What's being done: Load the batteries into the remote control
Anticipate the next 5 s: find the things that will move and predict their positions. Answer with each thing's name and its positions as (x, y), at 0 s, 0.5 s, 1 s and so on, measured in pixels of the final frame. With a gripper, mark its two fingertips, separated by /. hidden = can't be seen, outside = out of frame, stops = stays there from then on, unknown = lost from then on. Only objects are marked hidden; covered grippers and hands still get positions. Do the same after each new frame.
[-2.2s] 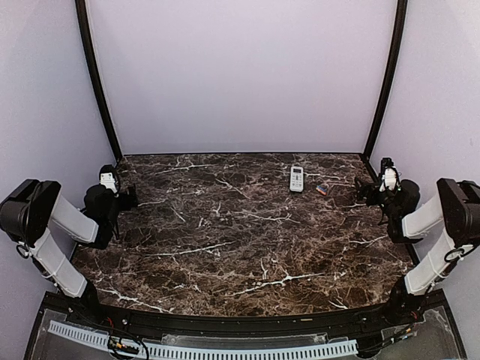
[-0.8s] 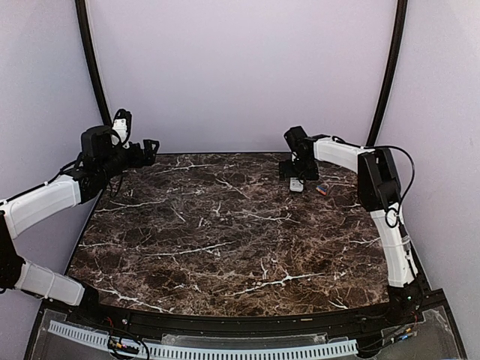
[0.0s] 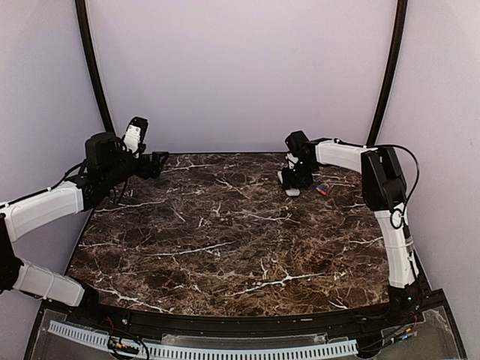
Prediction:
white remote control: (289, 183) (260, 197) (243, 213) (241, 211) (238, 191) (234, 174) (231, 173) (230, 173) (227, 175) (221, 176) (219, 180)
white battery cover: hidden hidden hidden hidden hidden (242, 164) (239, 163) (238, 162) (235, 165) (231, 174) (241, 205)
robot's left gripper: (147, 147)/(169, 155) (222, 191)/(221, 222) (232, 194)/(229, 217) (232, 204)/(231, 210) (233, 193)/(235, 200) (240, 199)/(243, 201) (237, 196)/(240, 197) (236, 195)/(239, 196) (233, 196)/(237, 198) (221, 197)/(225, 199) (214, 197)/(219, 200)
robot's right gripper: (284, 187)/(295, 187) (253, 199)/(262, 196) (245, 223)/(253, 218) (240, 221)/(248, 216) (257, 172)/(266, 149) (257, 189)/(264, 154) (237, 186)/(246, 151) (234, 180)/(243, 151) (231, 182)/(239, 156) (233, 192)/(238, 168) (245, 212)/(251, 188)

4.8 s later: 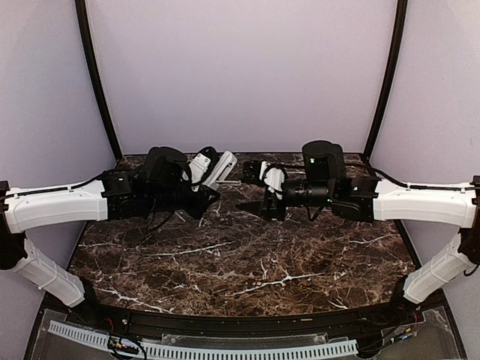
white remote control: (217, 175) (221, 186) (223, 188) (228, 198) (227, 200) (229, 195) (229, 196) (228, 200) (229, 203) (232, 205) (239, 224)
white battery cover: (229, 182) (256, 232) (277, 258) (283, 263) stops
robot's left gripper: (214, 193)/(219, 196) (212, 208)/(216, 212) (215, 204)/(219, 208) (222, 215)/(225, 218) (221, 222)/(225, 225) (225, 215)/(228, 218) (225, 216)/(228, 219) (224, 220)/(227, 222) (225, 222)/(228, 225) (226, 220)/(231, 224) (210, 198)/(224, 208)
robot's right gripper: (237, 206)/(242, 182) (248, 217)/(255, 193) (251, 204)/(258, 176) (249, 220)/(242, 176) (241, 207)/(229, 174) (253, 209)/(244, 176) (241, 205)/(232, 177) (236, 200)/(229, 183) (238, 204)/(231, 187) (241, 207)/(235, 190) (252, 227)/(247, 209)

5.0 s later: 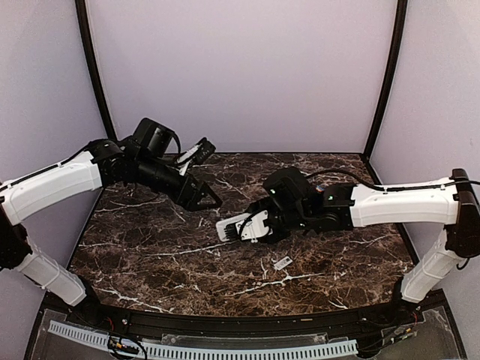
white remote control: (240, 226) (232, 249) (232, 262) (233, 268) (233, 268) (233, 268) (233, 270) (233, 274) stops
robot's left gripper: (207, 195)/(221, 205) (181, 180)/(199, 188) (178, 181)/(197, 189) (178, 180)/(197, 188) (178, 179)/(197, 189) (173, 178)/(191, 187) (172, 180)/(190, 189) (172, 182)/(190, 191) (171, 182)/(189, 191) (166, 176)/(185, 184) (168, 180)/(187, 188)
robot's right gripper: (252, 229)/(248, 212) (242, 259)/(242, 245) (241, 274)/(243, 260) (240, 280)/(241, 259) (228, 261)/(229, 237) (225, 275)/(227, 251) (227, 278)/(228, 265) (228, 285)/(228, 268) (224, 248)/(228, 231) (307, 171)/(316, 167) (321, 180)/(326, 177)

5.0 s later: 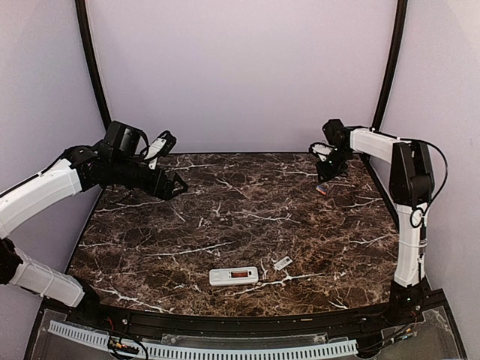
blue battery: (323, 188) (323, 188) (323, 188) (323, 188) (322, 188) (319, 188) (304, 187) (254, 240) (237, 266) (239, 271) (239, 274)
orange battery: (321, 191) (321, 191) (321, 191) (320, 192) (316, 196) (307, 204) (306, 205) hidden hidden hidden hidden
robot's left gripper: (168, 180)/(187, 188) (168, 181)/(187, 189) (168, 182)/(187, 189) (169, 182)/(188, 190) (169, 182)/(188, 190) (169, 182)/(188, 191) (170, 187)/(188, 196) (164, 186)/(183, 195) stops
robot's right gripper: (321, 180)/(326, 177) (320, 188)/(324, 185) (319, 187)/(324, 185) (321, 185)/(324, 184) (322, 190)/(324, 189) (322, 189)/(323, 189) (308, 183)/(309, 183) (242, 245)/(242, 244) (238, 268)/(238, 267) (239, 271)/(239, 268) (240, 275)/(240, 267)

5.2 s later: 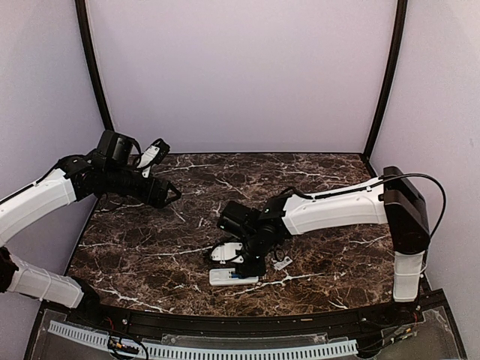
robot's right gripper: (241, 277)/(240, 266) (236, 277)/(236, 265) (231, 277)/(231, 265) (231, 276)/(232, 264) (240, 275)/(241, 264) (241, 274)/(241, 264) (239, 274)/(239, 265) (239, 276)/(239, 267) (238, 274)/(239, 269) (239, 275)/(239, 265) (237, 246)/(240, 233)

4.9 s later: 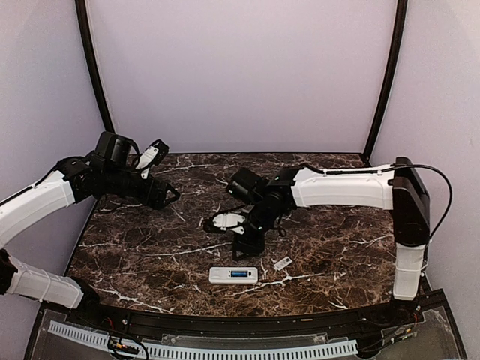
orange battery: hidden (306, 205) (306, 205) (306, 205) (306, 205) (293, 207) (243, 222) (229, 220) hidden hidden hidden
robot's left gripper: (160, 185)/(179, 196) (160, 187)/(179, 198) (161, 185)/(179, 196) (163, 188)/(181, 199) (163, 187)/(181, 199) (164, 169)/(178, 194) (217, 198)/(218, 223) (222, 205)/(222, 227) (227, 209)/(226, 222) (224, 218)/(224, 221) (219, 211)/(220, 214)
robot's right gripper: (235, 258)/(237, 246) (288, 204)/(301, 194) (308, 209)/(323, 200) (307, 208)/(313, 204) (307, 208)/(308, 207) (297, 206)/(298, 206) (248, 229)/(249, 228) (234, 226)/(234, 226) (231, 228)/(231, 228) (227, 226)/(231, 224) (226, 214)/(237, 210)

